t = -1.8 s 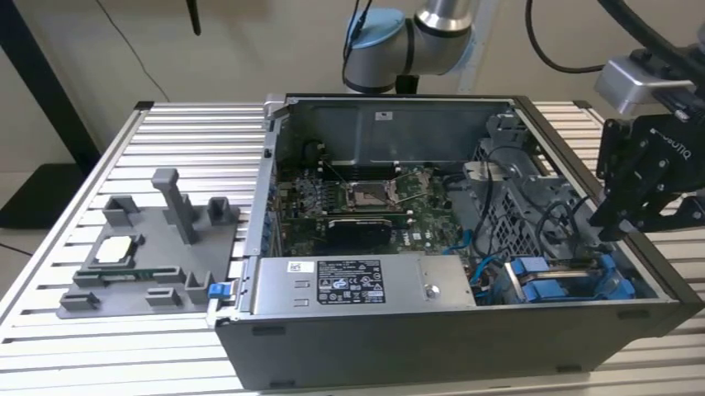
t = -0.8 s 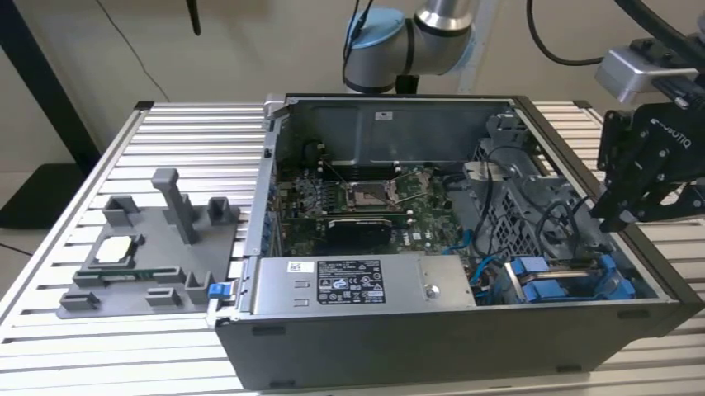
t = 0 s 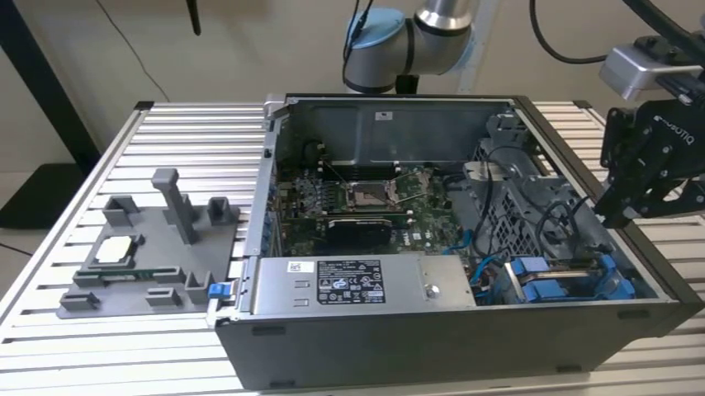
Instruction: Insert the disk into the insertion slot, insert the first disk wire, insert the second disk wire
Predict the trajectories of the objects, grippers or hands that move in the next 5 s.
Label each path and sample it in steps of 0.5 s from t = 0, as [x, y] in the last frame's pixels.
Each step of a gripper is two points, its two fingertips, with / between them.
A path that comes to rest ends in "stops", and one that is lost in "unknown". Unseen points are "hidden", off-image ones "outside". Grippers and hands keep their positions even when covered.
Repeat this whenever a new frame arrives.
gripper: [592, 181]/[640, 243] [597, 178]/[645, 239] [602, 173]/[651, 233] [602, 173]/[650, 233] [599, 169]/[644, 229] [599, 167]/[643, 227] [604, 165]/[649, 224] [611, 167]/[656, 226] [603, 167]/[647, 226] [597, 169]/[639, 229] [605, 206]/[605, 206]

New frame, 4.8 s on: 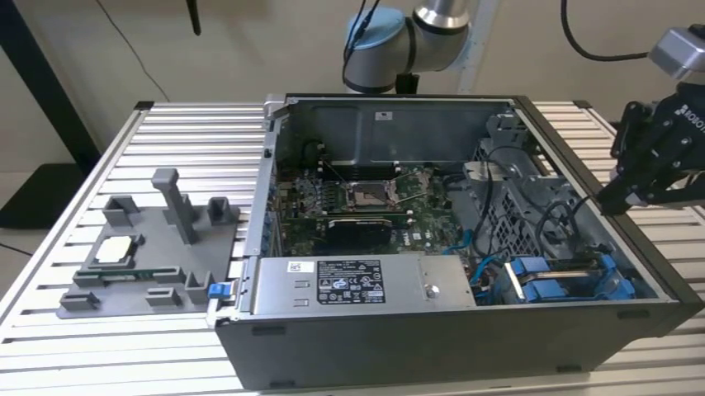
gripper: [595, 171]/[637, 230] [605, 206]/[605, 206] [606, 206]/[606, 206] [607, 206]/[607, 206] [608, 206]/[608, 206] [602, 169]/[646, 230] [606, 169]/[651, 230] [607, 171]/[651, 232] [605, 171]/[647, 232] [614, 208]/[614, 208] [613, 209]/[613, 209]

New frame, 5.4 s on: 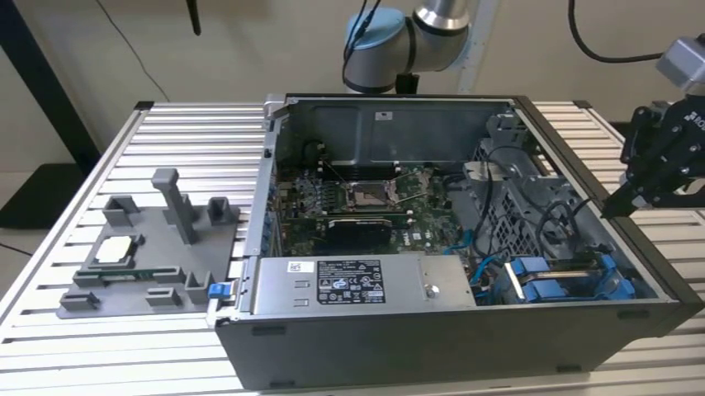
black disk cable with connector: [575, 221] [572, 218] [567, 216] [560, 215] [557, 219] [555, 222] [556, 224] [553, 225] stops
gripper: [614, 209]/[614, 209] [614, 204]/[614, 204] [603, 202]/[603, 202] [585, 204]/[585, 204] [576, 210]/[576, 210] [579, 219]/[579, 219] [580, 223]/[580, 223] [573, 228]/[573, 228] [567, 232]/[567, 232] stops

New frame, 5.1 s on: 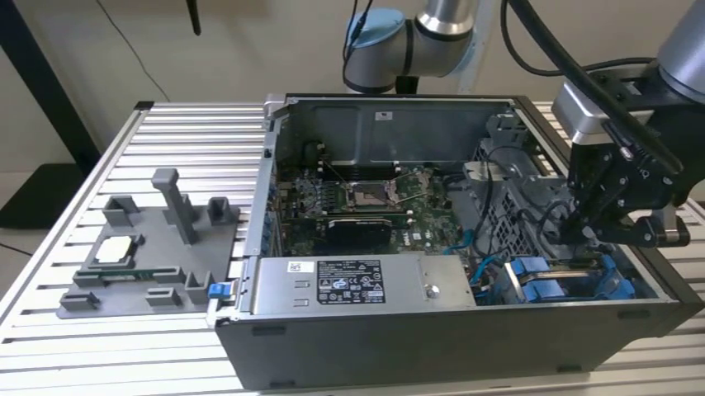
gripper: [570, 234]/[570, 234] [573, 237]/[573, 237] [571, 241]/[571, 241] [570, 243]/[570, 243] [571, 244]/[571, 244] [573, 246]/[573, 246] [571, 249]/[571, 249] stops

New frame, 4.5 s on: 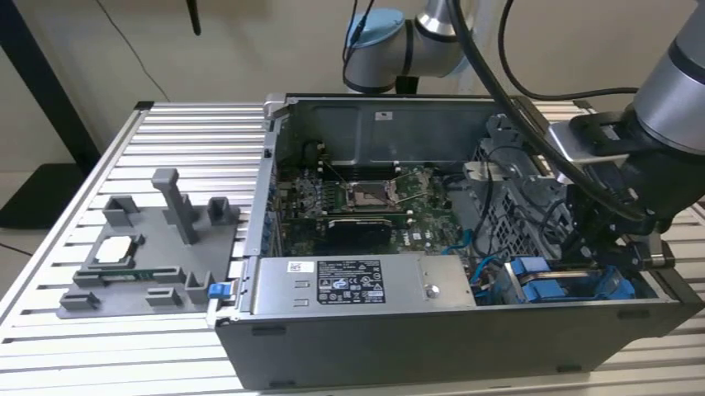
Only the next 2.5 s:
gripper: [572, 252]/[572, 252] [571, 254]/[571, 254] [570, 255]/[570, 255] [560, 215]/[596, 285] [567, 203]/[606, 274] [573, 194]/[613, 265]

